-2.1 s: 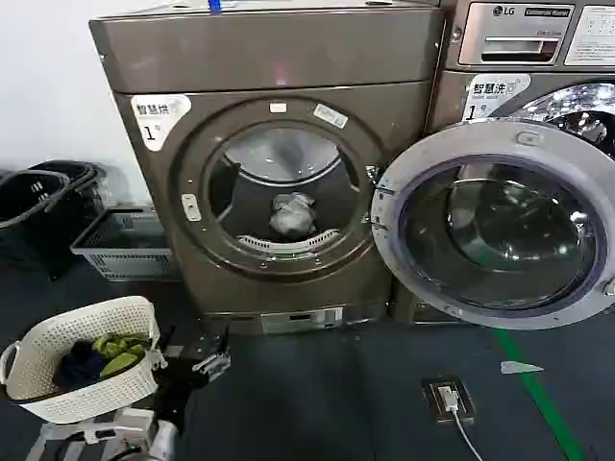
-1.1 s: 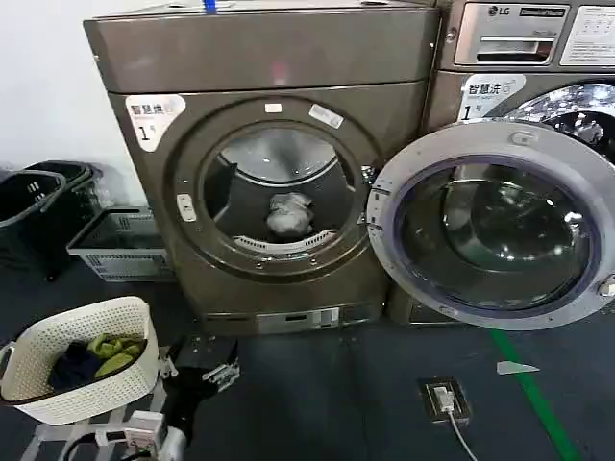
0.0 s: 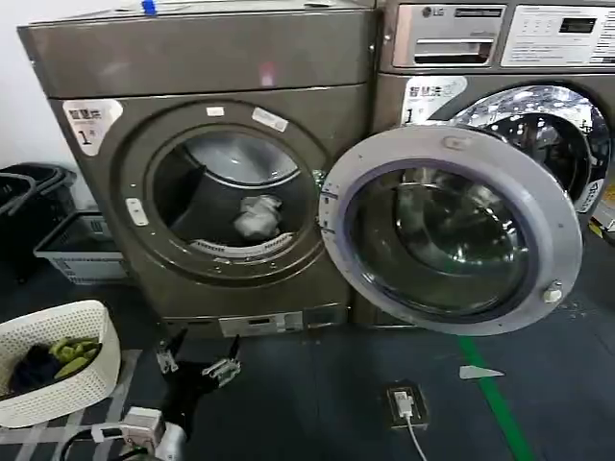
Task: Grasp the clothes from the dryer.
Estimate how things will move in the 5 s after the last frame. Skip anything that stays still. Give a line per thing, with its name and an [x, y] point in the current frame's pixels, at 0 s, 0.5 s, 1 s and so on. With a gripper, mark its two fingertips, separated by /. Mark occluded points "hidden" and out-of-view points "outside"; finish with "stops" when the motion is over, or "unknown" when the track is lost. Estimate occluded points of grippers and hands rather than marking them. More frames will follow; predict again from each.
grey crumpled cloth: [258, 217] [260, 218] [260, 227] [260, 235] [259, 243] [258, 252] [257, 261] [255, 273] [252, 286] [250, 298] [249, 308]
black robot gripper: [185, 329]/[238, 335] [186, 324]/[238, 329] [187, 316]/[240, 322] [186, 314]/[240, 319] [185, 312]/[239, 318] [185, 311]/[239, 317] [184, 310]/[238, 316] [184, 310]/[238, 316] [184, 310]/[238, 316] [184, 310]/[238, 315] [185, 304]/[238, 308]

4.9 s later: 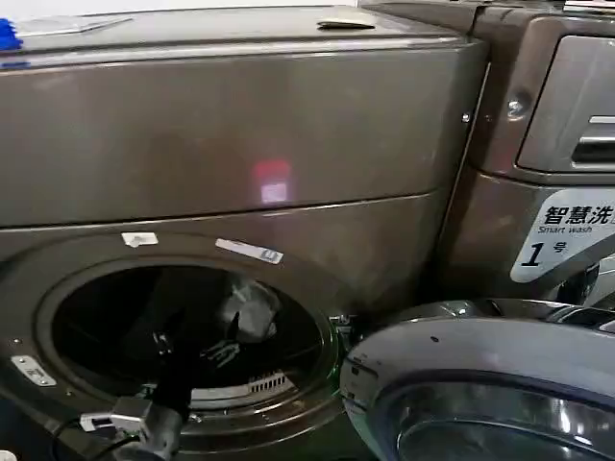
grey crumpled cloth: [249, 308] [250, 306] [250, 306] [250, 306] [250, 306] [250, 306] [250, 306] [249, 306] [247, 307] [240, 310] [237, 311]
black robot gripper: [184, 308]/[237, 313] [192, 285]/[241, 289] [207, 254]/[249, 258] [215, 240]/[253, 244] [219, 238]/[253, 242] [219, 244]/[253, 249] [220, 260]/[252, 265] [222, 279]/[254, 285] [224, 293]/[255, 299] [222, 296]/[247, 300] [224, 296]/[243, 299]

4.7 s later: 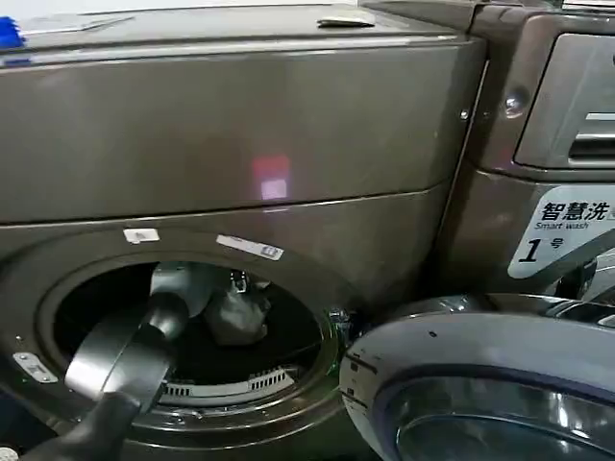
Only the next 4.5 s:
grey crumpled cloth: [237, 311] [236, 312] [236, 312] [248, 308] [261, 294] [262, 282] [256, 274] [252, 268] stops
black robot gripper: [221, 297]/[244, 301] [227, 295]/[243, 298] [232, 293]/[241, 295] [242, 286]/[250, 288] [250, 265]/[258, 267] [248, 250]/[255, 252] [241, 243]/[249, 245] [235, 239]/[243, 240] stops

